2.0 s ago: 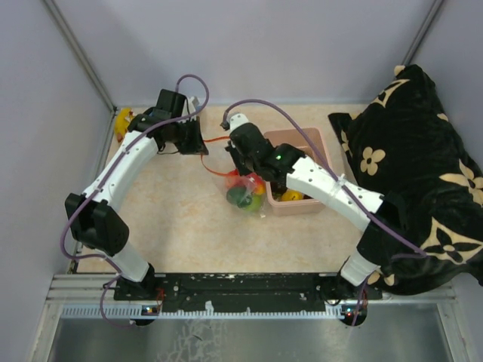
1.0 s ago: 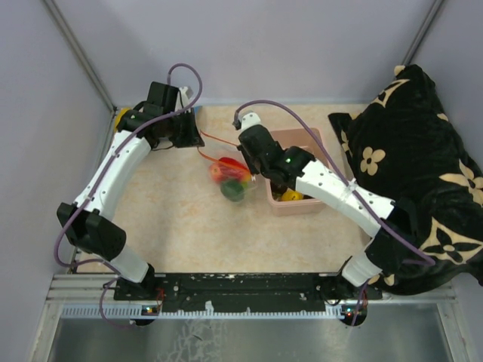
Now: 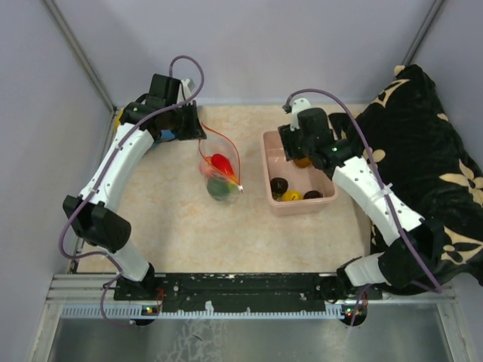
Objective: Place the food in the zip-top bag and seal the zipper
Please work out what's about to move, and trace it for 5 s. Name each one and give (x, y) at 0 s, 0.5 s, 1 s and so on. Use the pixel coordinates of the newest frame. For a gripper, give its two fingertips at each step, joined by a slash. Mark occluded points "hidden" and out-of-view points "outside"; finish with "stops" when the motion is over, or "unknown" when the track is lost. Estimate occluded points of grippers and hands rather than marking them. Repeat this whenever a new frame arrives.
brown kiwi: (303, 158) hidden hidden hidden hidden hidden hidden (234, 142) (224, 150) (220, 155) (216, 161)
robot's right gripper: (286, 148)/(301, 143) (292, 157)/(309, 152) (294, 164)/(310, 159) (291, 162)/(307, 157) (292, 163)/(306, 159) (294, 149)/(309, 145) (257, 143)/(272, 135) (221, 151)/(233, 142) (209, 157)/(222, 150) (217, 159)/(230, 153) (209, 159)/(222, 152)

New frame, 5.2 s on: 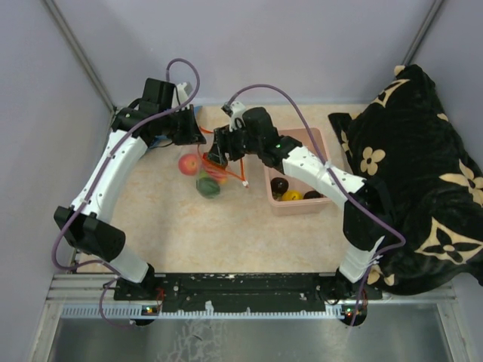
clear zip-top bag with orange zipper: (211, 163) (207, 166) (203, 168) (202, 168) (195, 167) stops
pink plastic tub: (299, 171) (299, 171) (299, 171) (299, 171) (287, 181) (289, 179) (298, 173) (304, 170) (296, 183) (291, 187) (290, 184)
brown kiwi: (214, 164) (216, 183) (216, 188) (214, 187) (205, 187) (202, 187) stops
dark plum: (312, 198) (312, 198) (312, 198) (312, 198) (308, 201) (313, 196) (325, 187) (332, 178) (318, 179) hidden hidden
yellow pear: (291, 198) (291, 198) (291, 198) (291, 198) (288, 209) (297, 207) (311, 199) (323, 191) (316, 194) (309, 196) (309, 193)
dark round fruit: (279, 186) (279, 186) (279, 186) (279, 186) (272, 199) (278, 199) (291, 192) (302, 185) (295, 199) (291, 205) (290, 201)
robot's left gripper: (205, 141)/(205, 141) (199, 146)/(199, 146) (190, 147)/(190, 147) (187, 145)/(187, 145) (179, 140)/(179, 140) (173, 139)/(173, 139) (173, 139)/(173, 139) (174, 139)/(174, 139) (174, 139)/(174, 139) stops
robot's right gripper: (207, 157)/(220, 150) (203, 156)/(217, 150) (242, 141)/(260, 137) (254, 164)/(271, 160) (243, 200)/(255, 187) (262, 193)/(278, 182) (292, 181)/(313, 174) (283, 146)/(304, 141) (261, 200)/(278, 190) (279, 205)/(298, 194) (295, 182)/(318, 177)

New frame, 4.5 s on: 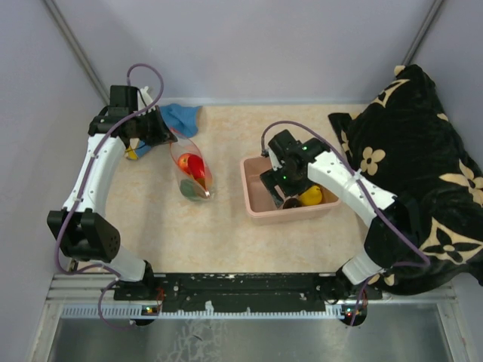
clear zip-top bag with orange zipper: (191, 167) (192, 168) (192, 169) (193, 169) (193, 169) (195, 166) (199, 164) (204, 164) (211, 164) stops
pink plastic tub: (291, 187) (290, 184) (289, 181) stops
brown kiwi: (200, 186) (200, 187) (199, 187) (199, 187) (200, 187) (202, 186) (206, 186) (211, 186) (219, 187) stops
dark plum: hidden hidden (303, 174) (303, 174) hidden hidden (255, 148) (217, 144) (211, 151) (209, 166) (207, 170)
robot's left gripper: (176, 139)/(176, 139) (177, 141)/(177, 141) (179, 142)/(179, 142) (179, 142)/(179, 142) (181, 142)/(181, 142) (183, 137)/(183, 137) (191, 135)/(191, 135) (198, 135)/(198, 135) (204, 137)/(204, 137) (207, 139)/(207, 139) (205, 142)/(205, 142)
robot's right gripper: (278, 205)/(298, 194) (295, 183)/(319, 177) (291, 177)/(314, 174) (290, 176)/(308, 174) (287, 174)/(303, 172) (283, 164)/(300, 160) (251, 150)/(268, 142) (206, 154)/(218, 139) (202, 161)/(213, 147) stops

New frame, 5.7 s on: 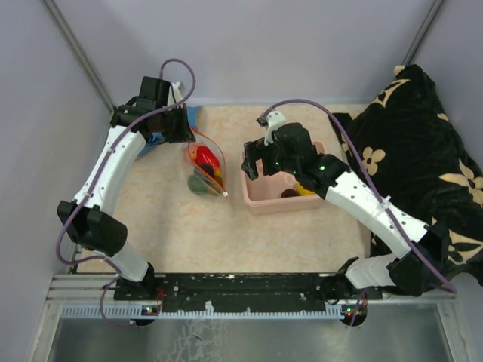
pink plastic tub: (288, 178) (288, 178) (302, 183) (318, 188) (318, 189) (317, 186) (313, 177) (312, 172) (313, 169) stops
yellow pear: (307, 188) (307, 188) (321, 191) (337, 195) (337, 195) (332, 188) (317, 171) (313, 162) (315, 159) (314, 159) (305, 153)
dark round fruit: (289, 196) (289, 196) (305, 201) (323, 206) (324, 206) (324, 203) (323, 192) (322, 185) stops
robot's right gripper: (242, 167)/(264, 156) (243, 192)/(265, 187) (262, 211)/(284, 209) (290, 192)/(314, 194) (331, 185)/(356, 194) (320, 191)/(342, 197) (301, 177)/(319, 177) (302, 168)/(323, 169) (305, 157)/(325, 158) (305, 156)/(323, 156) (307, 151)/(326, 151)

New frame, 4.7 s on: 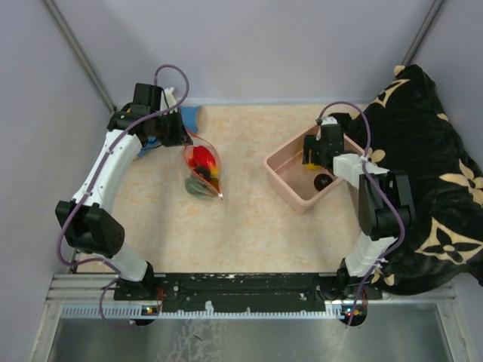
clear zip-top bag with orange zipper: (202, 166) (207, 163) (212, 159) (216, 161) (218, 162) (219, 163) (221, 163) (218, 164) (214, 164) (210, 164) (210, 164)
pink plastic tub: (314, 167) (314, 167) (315, 167) (315, 167) (315, 167) (315, 167) (315, 167) (312, 166) (307, 163) (303, 161) (301, 161)
brown kiwi: (212, 185) (215, 183) (219, 181) (222, 182) (225, 183) (228, 184) (231, 185) (229, 184) (225, 184) (222, 183) (221, 183)
dark plum: (201, 175) (206, 172) (212, 168) (216, 169) (218, 170) (219, 173) (219, 175) hidden hidden hidden hidden
yellow pear: (314, 159) (299, 149) (283, 139) (243, 141) (221, 147) (224, 154) (227, 161) (225, 164) (221, 165) (216, 167) (216, 167)
dark round fruit: (323, 183) (323, 183) (323, 183) hidden hidden hidden hidden hidden hidden hidden (310, 167)
robot's left gripper: (192, 143)/(192, 143) (194, 136)/(194, 136) (208, 130)/(208, 130) (215, 130)/(215, 130) (217, 132)/(217, 132) (217, 135)/(217, 135) (216, 136)/(216, 136) (199, 140)/(199, 140) (197, 140)/(197, 140) stops
robot's right gripper: (306, 158)/(324, 158) (307, 147)/(325, 147) (279, 141)/(297, 136) (232, 147)/(246, 135) (214, 156)/(225, 145) (224, 149)/(234, 141) (220, 150)/(236, 137) (266, 137)/(288, 139) (265, 147)/(284, 150) (257, 185)/(274, 178) (263, 163)/(283, 155)

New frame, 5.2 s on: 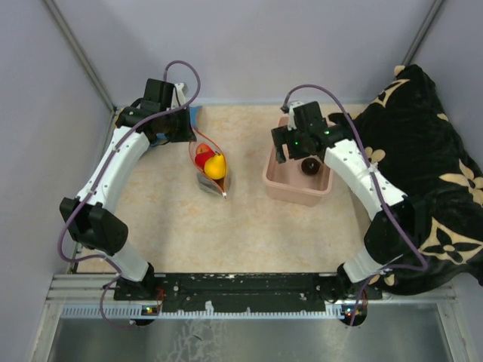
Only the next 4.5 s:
clear zip-top bag with orange zipper: (210, 164) (210, 163) (210, 163) (208, 158) (205, 154) (202, 152) (202, 152) (204, 152) (209, 153) (215, 157)
brown kiwi: (221, 183) (221, 183) (221, 183) (219, 179) (217, 175) (215, 173) (215, 173) (217, 173) (221, 175) (227, 179)
dark plum: hidden hidden hidden hidden (203, 170) (201, 169) (201, 168) (204, 168) (209, 170) (214, 173)
yellow pear: (216, 167) (215, 166) (215, 166) (214, 162) (213, 157) (211, 156) (212, 155) (215, 156) (219, 158) (225, 162)
dark round fruit: (310, 167) (314, 167) (314, 167) (314, 167) (313, 166) (311, 165) (310, 164) (309, 156) (291, 141) (234, 146)
robot's left gripper: (195, 139)/(195, 139) (195, 137)/(195, 137) (195, 137)/(195, 137) (197, 132)/(197, 132) (194, 127)/(194, 127) (192, 127)/(192, 127) (193, 124)/(193, 124) (195, 125)/(195, 125) (202, 127)/(202, 127) (208, 131)/(208, 131)
robot's right gripper: (277, 158)/(299, 152) (272, 161)/(294, 155) (284, 151)/(307, 147) (302, 159)/(326, 157) (301, 171)/(323, 168) (301, 163)/(322, 162) (303, 165)/(318, 165) (303, 152)/(320, 152) (283, 134)/(301, 131) (225, 144)/(240, 133)

